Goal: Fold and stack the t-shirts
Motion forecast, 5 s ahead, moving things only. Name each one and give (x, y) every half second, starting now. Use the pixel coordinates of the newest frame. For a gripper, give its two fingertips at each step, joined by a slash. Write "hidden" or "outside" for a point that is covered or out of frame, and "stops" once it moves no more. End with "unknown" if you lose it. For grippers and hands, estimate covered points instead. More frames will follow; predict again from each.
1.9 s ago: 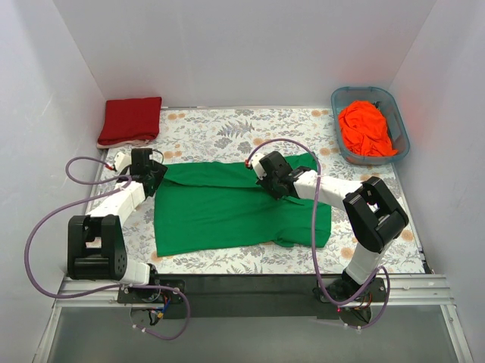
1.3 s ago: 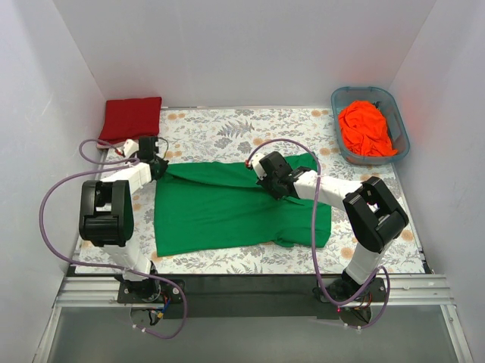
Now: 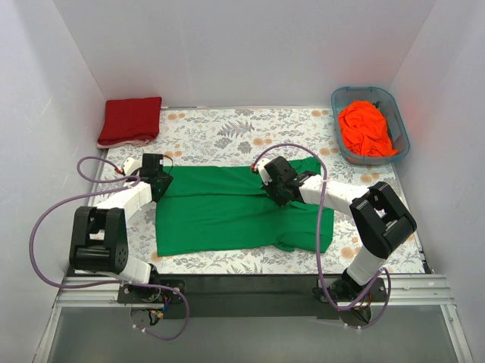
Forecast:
robot's left gripper: (158, 193)/(165, 181) (160, 195)/(165, 188) (157, 193)/(158, 191) (151, 199)/(155, 194) (152, 177)/(165, 165) (160, 185)/(173, 176) (158, 184)/(171, 176) (156, 184)/(168, 176) stops
robot's right gripper: (278, 199)/(278, 199) (278, 200)/(278, 200) (277, 201)/(277, 201) (270, 198)/(276, 194) (313, 158)/(321, 159) (307, 166)/(312, 168) (307, 166)/(312, 168) (316, 166)/(316, 166) (317, 160)/(317, 160) (316, 153)/(317, 154) (307, 153)/(309, 154)

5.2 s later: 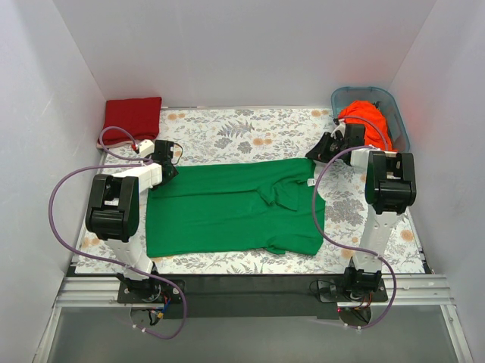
robot's left gripper: (153, 185)/(166, 176) (150, 186)/(163, 176) (163, 171)/(182, 161) (230, 199)/(246, 188) (244, 205)/(255, 196) (253, 206)/(264, 198) (259, 205)/(269, 197) (262, 204)/(271, 197) (265, 202)/(267, 200) (262, 203)/(263, 202) (261, 202)/(262, 201)
robot's right gripper: (307, 155)/(308, 156) (310, 155)/(311, 156) (291, 159)/(297, 158) (293, 201)/(299, 202) (291, 207)/(295, 208) (291, 206)/(292, 207) (291, 202)/(291, 202) (293, 199)/(293, 199) (293, 197)/(293, 197) (296, 200)/(296, 200) (297, 210)/(297, 210)

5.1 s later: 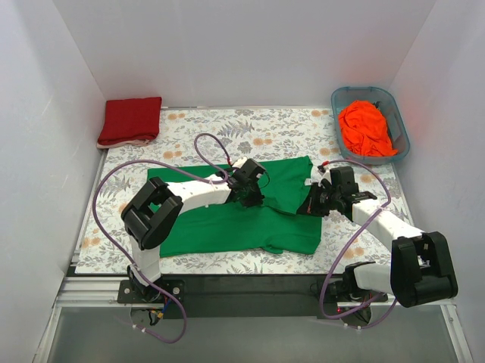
green t-shirt: (233, 206) (233, 206) (233, 206) (234, 199) (233, 194) stops
robot's left gripper: (260, 203)/(261, 202) (252, 208)/(265, 204) (185, 171)/(196, 162) (162, 178)/(169, 170) (160, 168)/(171, 156) (142, 201)/(156, 184) (151, 237)/(158, 224) (153, 244)/(158, 233) (155, 238)/(155, 237) (153, 231)/(154, 229) (153, 230)/(154, 228)
robot's right gripper: (297, 211)/(297, 211) (296, 213)/(301, 215) (301, 170)/(306, 171) (302, 162)/(306, 164) (305, 145)/(314, 147) (293, 162)/(308, 162) (295, 192)/(309, 192) (294, 196)/(308, 196) (298, 202)/(312, 202) (313, 215)/(324, 218) (313, 213)/(321, 216)

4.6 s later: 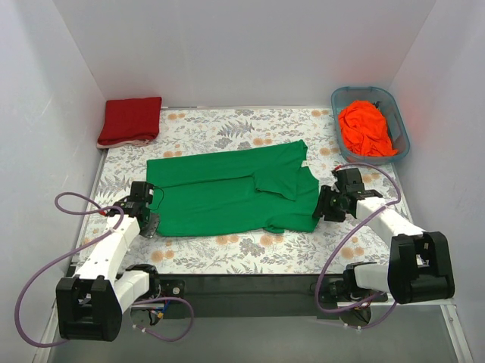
green t-shirt: (232, 191) (232, 191) (234, 192) (235, 187) (235, 182) stops
robot's left gripper: (153, 231)/(154, 229) (153, 230)/(154, 228) (152, 228)/(153, 227) (150, 218)/(151, 217) (150, 207)/(151, 205) (152, 204)/(153, 203) (150, 203)/(151, 201) (151, 202)/(152, 200) (138, 201)/(151, 182) (144, 213)/(159, 194) (154, 208)/(168, 191)
robot's right gripper: (314, 215)/(324, 218) (313, 213)/(320, 216) (319, 218)/(319, 218) (321, 194)/(321, 194) (317, 184)/(317, 184) (315, 180)/(315, 180) (314, 180)/(314, 180) (314, 183)/(314, 183) (311, 173)/(321, 176) (301, 212)/(310, 214) (294, 215)/(301, 217)

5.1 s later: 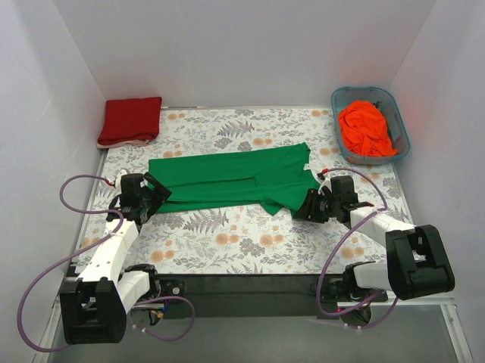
green t-shirt: (234, 180) (234, 180) (234, 179) (234, 178) (234, 178) (234, 179) (236, 181) (237, 184) (238, 185) (238, 185) (244, 183)
robot's left gripper: (154, 208)/(169, 191) (155, 207)/(170, 190) (155, 207)/(170, 191) (155, 208)/(170, 192) (155, 209)/(170, 192) (153, 211)/(168, 194) (154, 200)/(163, 188) (156, 210)/(162, 201) (146, 212)/(157, 197) (148, 212)/(160, 197) (149, 211)/(161, 197)
robot's right gripper: (294, 216)/(301, 217) (295, 209)/(295, 209) (282, 168)/(282, 168) (281, 161)/(281, 161) (283, 158)/(283, 158) (284, 151)/(288, 155) (300, 167)/(305, 170) (313, 184)/(317, 187) (300, 156)/(305, 158) (281, 158)/(286, 160) (293, 159)/(297, 161)

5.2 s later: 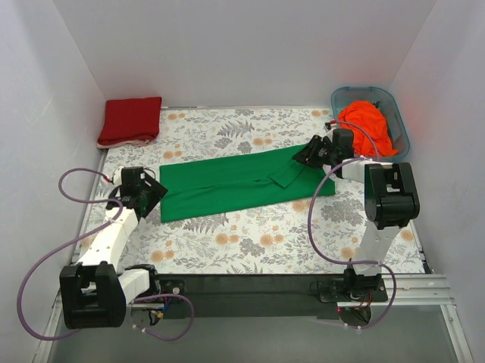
green t-shirt: (246, 182) (246, 182) (238, 184) (240, 188) (245, 191) (245, 191) (258, 180) (266, 173) stops
robot's left gripper: (152, 205)/(164, 191) (176, 171)/(186, 162) (175, 186)/(184, 178) (195, 226)/(206, 217) (209, 238)/(226, 226) (201, 220)/(218, 210) (201, 222)/(218, 212) (200, 224)/(219, 216) (202, 226)/(221, 220) (206, 224)/(224, 219) (210, 224)/(225, 220)
robot's right gripper: (293, 157)/(297, 159) (292, 174)/(297, 175) (291, 180)/(296, 181) (279, 147)/(283, 148) (280, 144)/(284, 145) (265, 159)/(268, 160) (277, 150)/(280, 151) (286, 159)/(293, 161) (280, 233)/(291, 234) (270, 238)/(281, 239) (270, 239)/(276, 239)

